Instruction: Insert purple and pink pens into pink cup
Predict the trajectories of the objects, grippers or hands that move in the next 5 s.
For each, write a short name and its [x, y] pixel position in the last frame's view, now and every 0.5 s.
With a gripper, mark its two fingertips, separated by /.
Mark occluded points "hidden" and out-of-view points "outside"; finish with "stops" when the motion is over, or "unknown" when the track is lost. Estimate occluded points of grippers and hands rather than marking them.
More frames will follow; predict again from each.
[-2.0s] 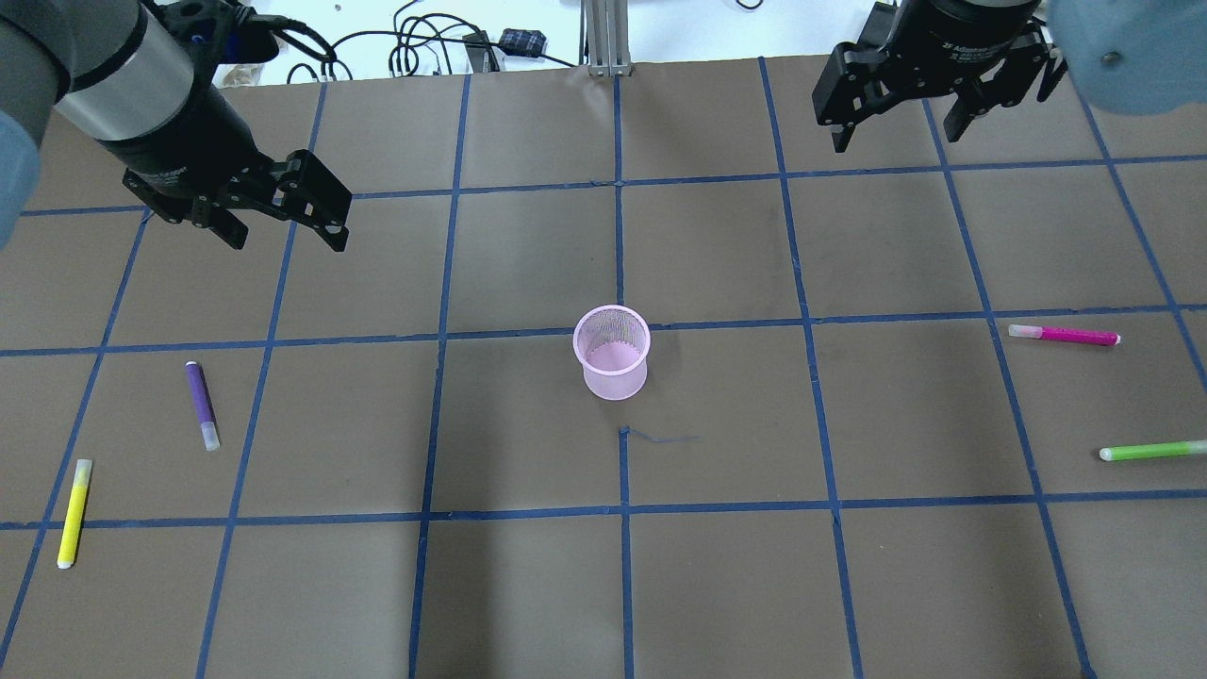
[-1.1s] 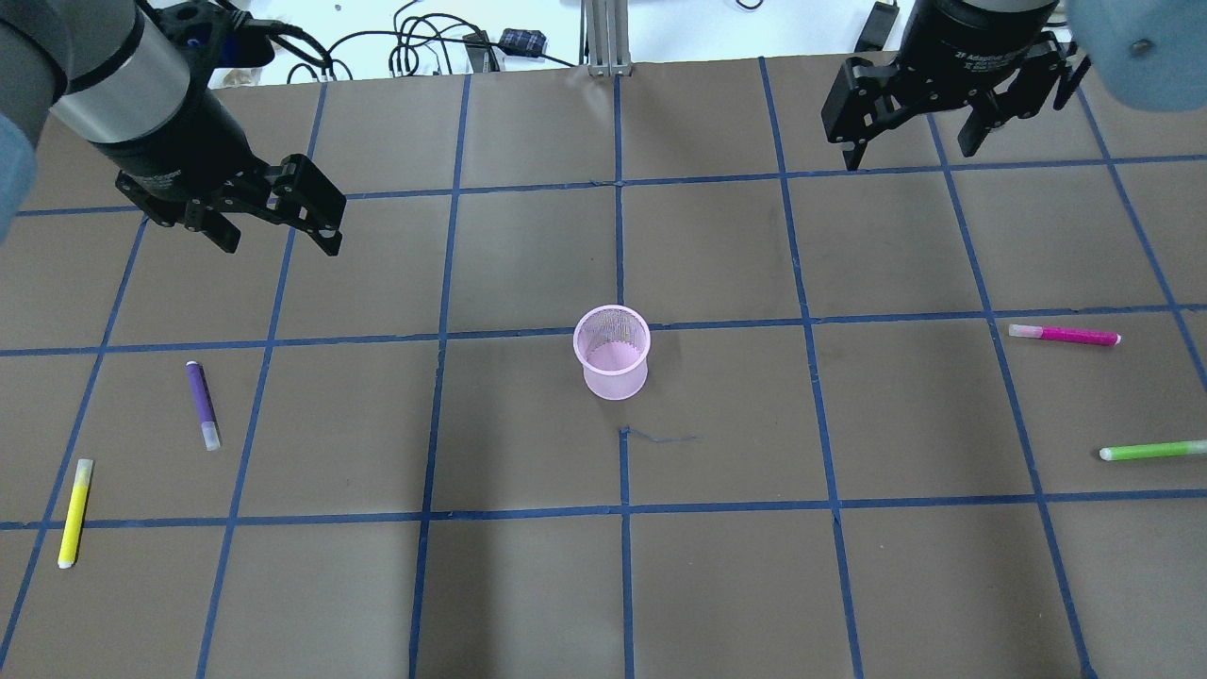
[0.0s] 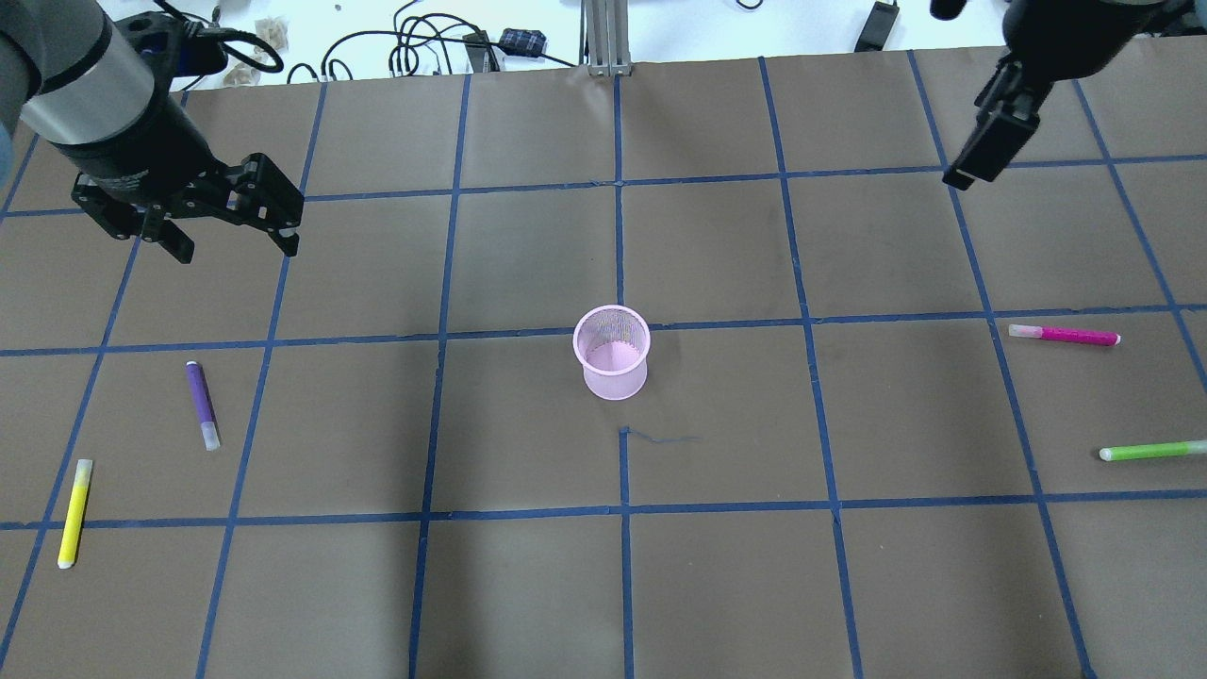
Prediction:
purple pen: [202, 405] [202, 405] [202, 405] [202, 405] [202, 405] [202, 405] [205, 405] [206, 400] [174, 370] [158, 360] [158, 360]
pink pen: [1064, 334] [1064, 334] [1064, 334] [1064, 334] [1064, 334] [1064, 333] [1064, 329] [1064, 326] [1069, 300] [1010, 241] [852, 236]
robot's left gripper: [194, 257]/[290, 249] [87, 283]/[177, 256] [72, 326]/[148, 292] [120, 348]/[187, 317] [155, 370]/[217, 340] [170, 376]/[223, 350] [187, 376]/[217, 362] [196, 372]/[207, 367] [160, 338]/[172, 333] [146, 327]/[158, 322] [146, 328]/[159, 322]
robot's right gripper: [955, 182]/[986, 111] [1119, 232]/[1111, 163] [1183, 282]/[1158, 217] [1146, 315]/[1125, 256] [1101, 339]/[1084, 289] [1093, 346]/[1075, 300] [1087, 341]/[1075, 311] [1082, 332]/[1078, 321] [1097, 308]/[1093, 297] [1043, 243]/[1039, 231] [888, 232]/[885, 220]

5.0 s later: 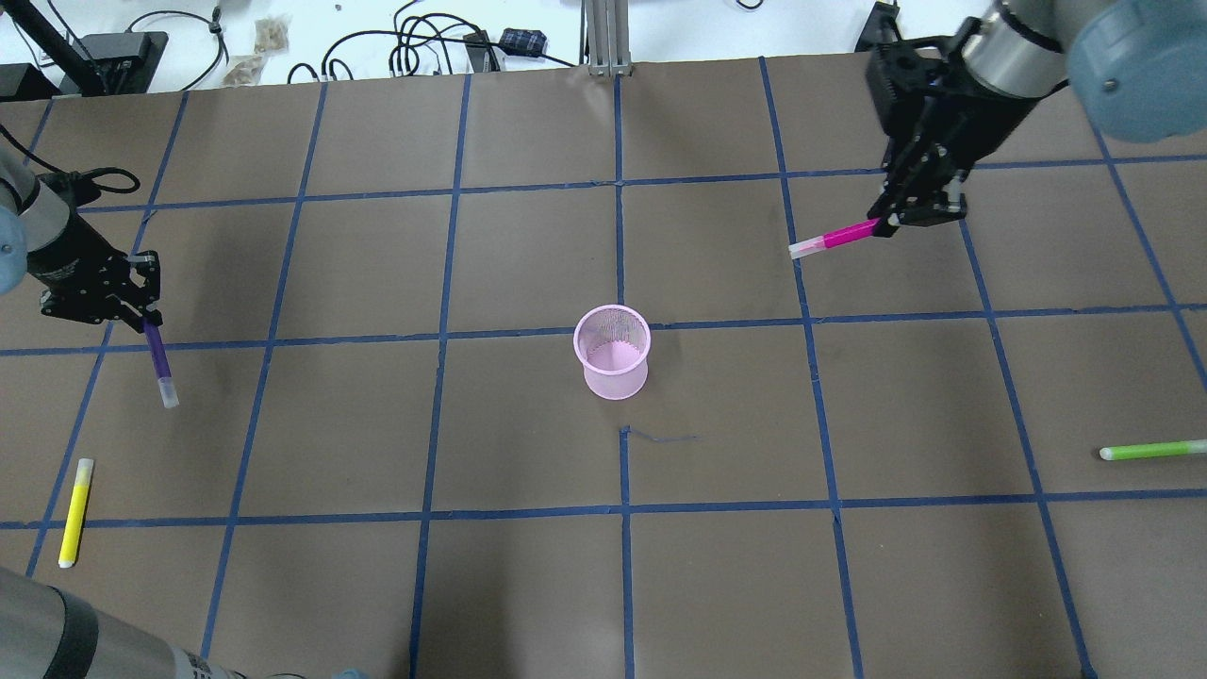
purple pen: [158, 360] [155, 360] [155, 360] [155, 358] [164, 342] [224, 281] [338, 233] [451, 229] [513, 247] [558, 279] [588, 309]
pink pen: [843, 236] [703, 276] [642, 309] [630, 343] [607, 342] stops
robot's left gripper: [146, 328]/[159, 322] [142, 327]/[155, 322] [142, 325]/[155, 320] [143, 324]/[155, 319] [156, 309]/[169, 304] [197, 235]/[211, 231] [315, 188]/[328, 183] [423, 183]/[435, 176] [496, 219]/[508, 211] [531, 247]/[541, 239] [550, 266]/[561, 258]
robot's right gripper: [877, 234]/[873, 222] [708, 281]/[708, 269] [654, 322]/[655, 309] [654, 330]/[655, 314] [654, 324]/[662, 264] [738, 228]/[767, 155] [804, 190]/[879, 138] [806, 178]/[909, 170] [805, 178]/[910, 182] [803, 187]/[909, 190] [802, 193]/[907, 196]

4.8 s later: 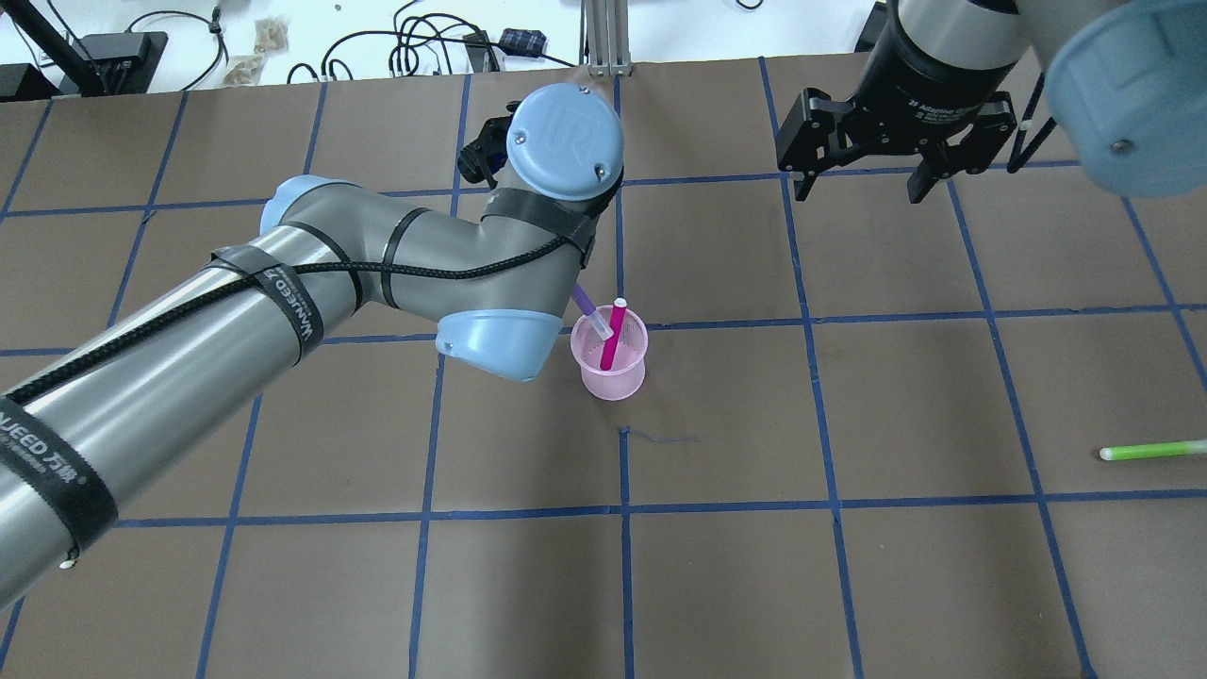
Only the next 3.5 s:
purple pen: [583, 300] [593, 319] hidden hidden [594, 351] stops
robot's left gripper: [541, 257]/[552, 249] [554, 278]/[564, 269] [561, 299]/[581, 282] [545, 300]/[603, 258] [474, 242]/[544, 208] [356, 217]/[440, 199] [258, 231]/[353, 220] [245, 258]/[342, 250]

